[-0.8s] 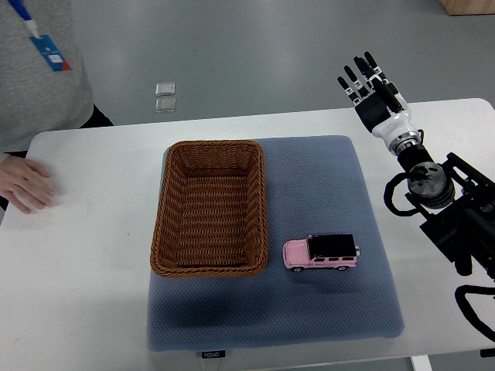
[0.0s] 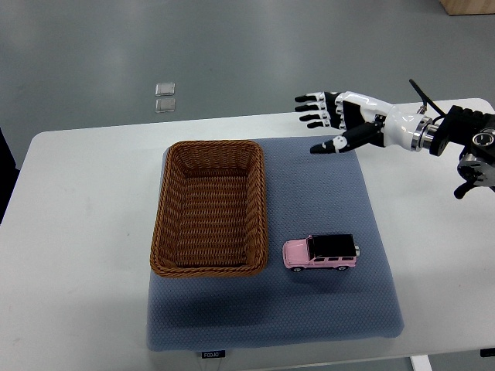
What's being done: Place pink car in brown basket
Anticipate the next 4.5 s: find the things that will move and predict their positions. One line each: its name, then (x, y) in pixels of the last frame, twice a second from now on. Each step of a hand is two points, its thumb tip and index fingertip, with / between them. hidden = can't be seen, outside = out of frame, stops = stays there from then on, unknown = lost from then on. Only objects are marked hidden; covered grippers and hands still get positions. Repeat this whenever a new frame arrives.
pink toy car with black roof: (320, 253) (320, 253) (320, 253) (320, 253) (340, 206) (307, 155) (230, 175) (209, 201) (207, 216) (206, 216)
white and black robot hand: (312, 150)/(308, 125) (334, 216)/(315, 179) (345, 259)/(319, 216) (338, 264)/(319, 229) (359, 218)/(341, 185) (325, 167)/(311, 132) (247, 184)/(233, 151) (226, 205)/(206, 170) (236, 185)/(217, 143) (350, 80)/(343, 39)

